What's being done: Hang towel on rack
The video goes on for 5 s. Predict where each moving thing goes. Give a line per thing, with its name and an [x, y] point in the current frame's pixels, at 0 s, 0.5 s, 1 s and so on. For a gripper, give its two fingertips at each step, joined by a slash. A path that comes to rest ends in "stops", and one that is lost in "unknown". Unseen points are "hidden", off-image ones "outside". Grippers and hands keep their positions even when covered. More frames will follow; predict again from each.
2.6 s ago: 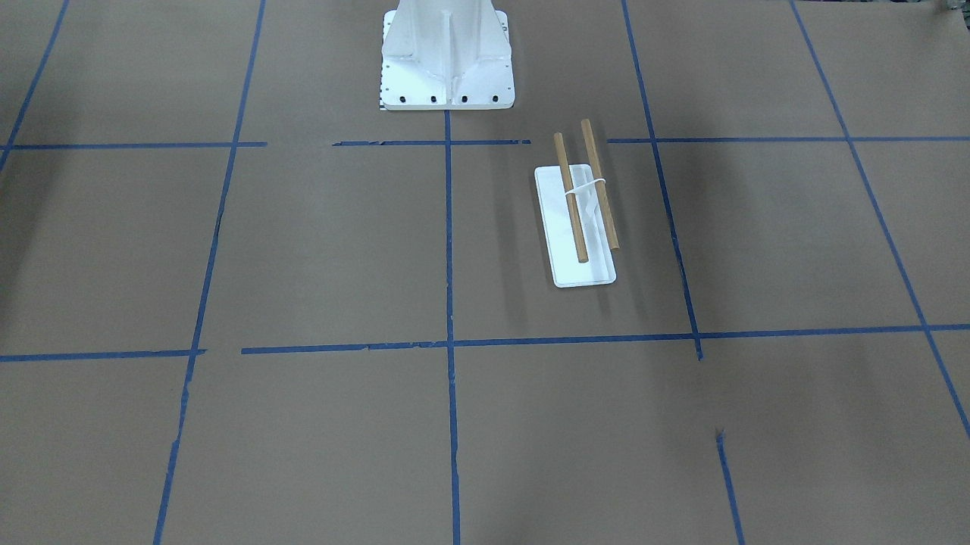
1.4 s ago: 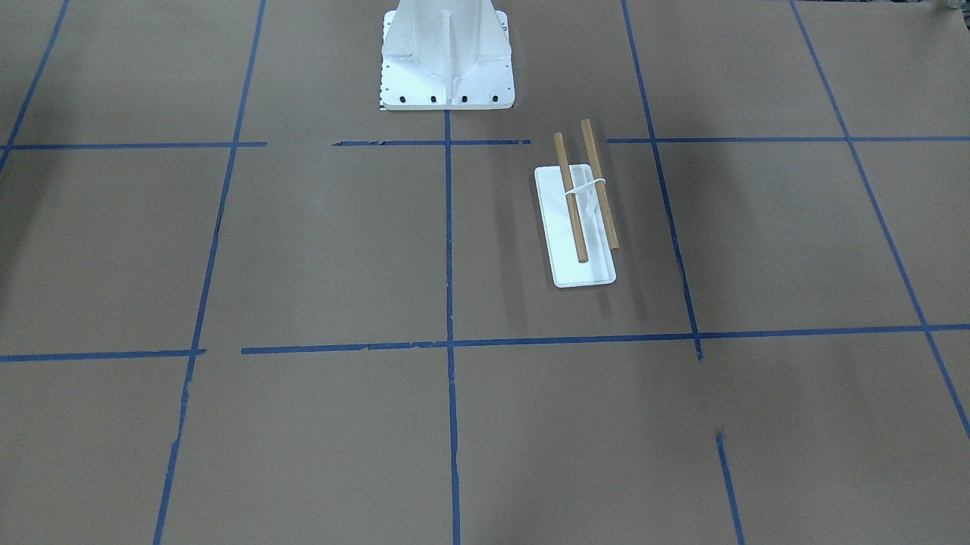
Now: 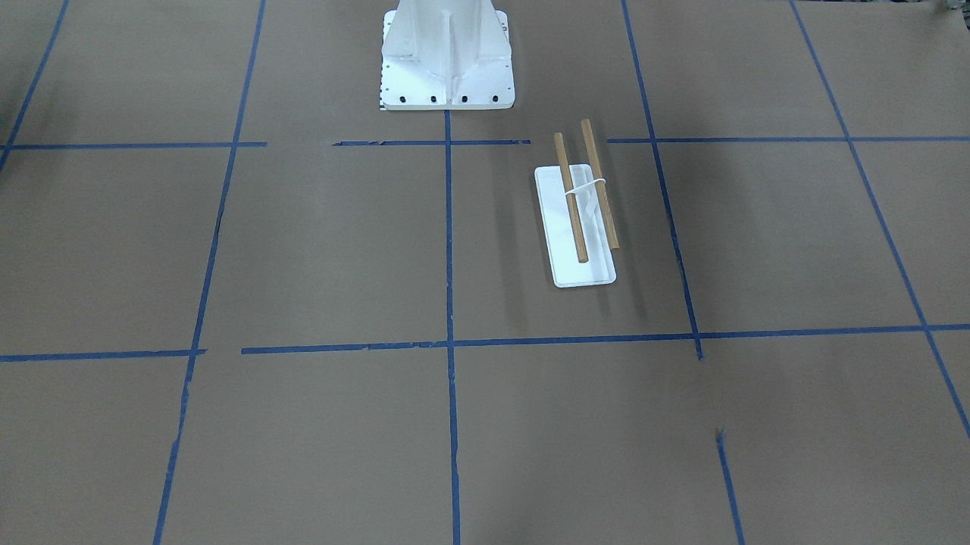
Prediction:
purple towel: hidden hidden hidden hidden hidden hidden [271, 301] [345, 275] [431, 242] [445, 219] [452, 206]
robot's left gripper: outside outside outside outside outside outside/[950, 242] [862, 273]/[815, 256] [692, 253]/[652, 238] [558, 221]/[517, 207] [517, 208]/[474, 194] [519, 219]/[477, 208]
robot's right gripper: outside outside outside outside outside outside [207, 307]/[200, 310] [374, 247]/[367, 251] [418, 225]/[411, 228] [438, 204]/[431, 208] [446, 187]/[439, 190]

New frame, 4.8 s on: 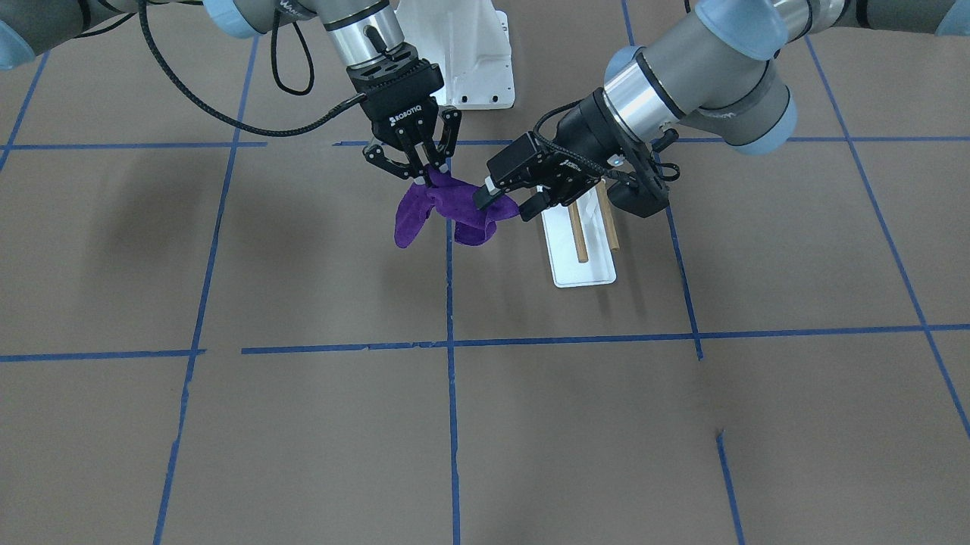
purple towel: [452, 207] [452, 206] [452, 204] [451, 202] [451, 202] [454, 203] [457, 204] [474, 178] [491, 153] [523, 153] [565, 172]
robot's left gripper: [519, 216]/[477, 204] [518, 219]/[477, 208] [506, 211]/[469, 200] [482, 202]/[481, 201] [484, 194]/[483, 194] [481, 186]/[480, 185] [481, 166]/[480, 166] [470, 145]/[469, 144] [488, 111]/[486, 110] [543, 102]/[542, 102] [621, 137]/[620, 137]
robot's right gripper: [444, 192]/[437, 195] [447, 187]/[440, 190] [445, 188]/[439, 192] [444, 189]/[437, 192] [442, 183]/[419, 194] [396, 137]/[335, 162] [235, 160]/[158, 172] [71, 167]/outside outside outside outside

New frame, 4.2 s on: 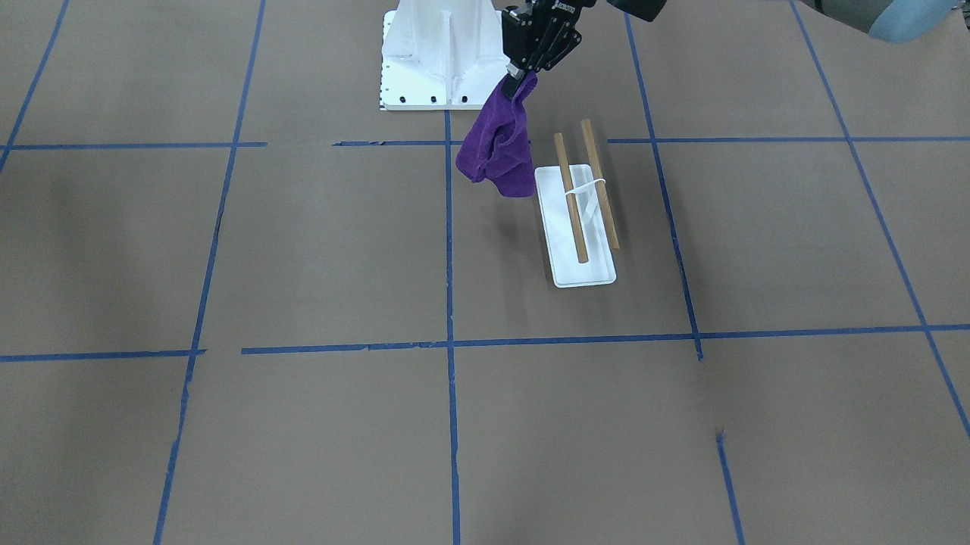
purple towel: [499, 142] [541, 161] [582, 180] [609, 196] [601, 202] [601, 206] [593, 207] [585, 208] stops
robot's left gripper: [511, 98]/[509, 98] [568, 114]/[567, 114] [656, 151]/[656, 152] [674, 175]/[673, 176] [648, 175]/[647, 176] [656, 172]/[640, 188] [684, 167]/[647, 194] [757, 188]/[707, 210] [869, 221]/[804, 233] outside/[939, 246] outside

